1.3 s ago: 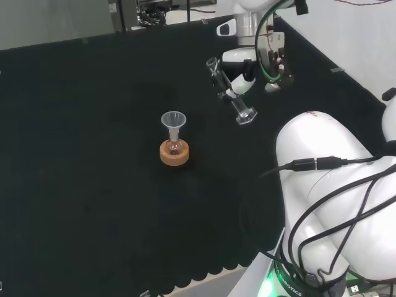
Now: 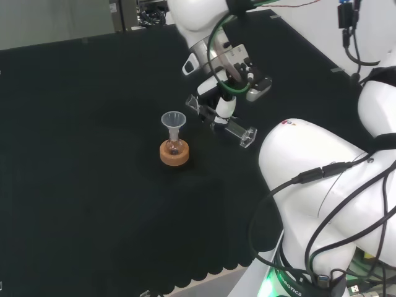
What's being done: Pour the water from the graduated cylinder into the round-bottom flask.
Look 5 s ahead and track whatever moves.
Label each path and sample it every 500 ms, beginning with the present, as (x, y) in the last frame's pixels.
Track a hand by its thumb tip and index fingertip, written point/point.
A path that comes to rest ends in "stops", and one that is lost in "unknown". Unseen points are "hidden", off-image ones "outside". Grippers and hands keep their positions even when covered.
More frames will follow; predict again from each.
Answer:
white and black robot hand: (215, 128)/(204, 118) (210, 134)/(197, 126) (211, 134)/(198, 125) (212, 133)/(199, 124) (214, 132)/(200, 124) (215, 132)/(201, 123) (215, 131)/(200, 123) (214, 131)/(200, 123) (214, 131)/(199, 124) (215, 131)/(200, 123) (219, 129)/(205, 122)

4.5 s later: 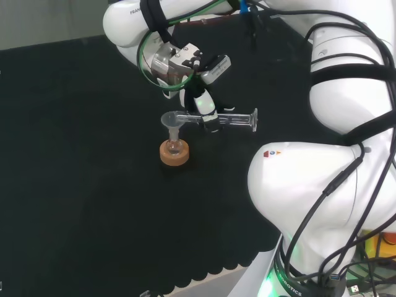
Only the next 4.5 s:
clear glass graduated cylinder: (217, 119) (222, 117) (219, 118) (219, 117) (218, 116) (218, 116) (213, 115) (210, 114) (214, 109) (219, 103)
white and black robot hand: (215, 131)/(200, 123) (219, 129)/(205, 122) (217, 130)/(203, 124) (217, 129)/(203, 124) (217, 129)/(203, 124) (217, 129)/(202, 123) (211, 128)/(196, 122) (206, 126)/(193, 119) (209, 120)/(196, 111) (213, 113)/(201, 102)

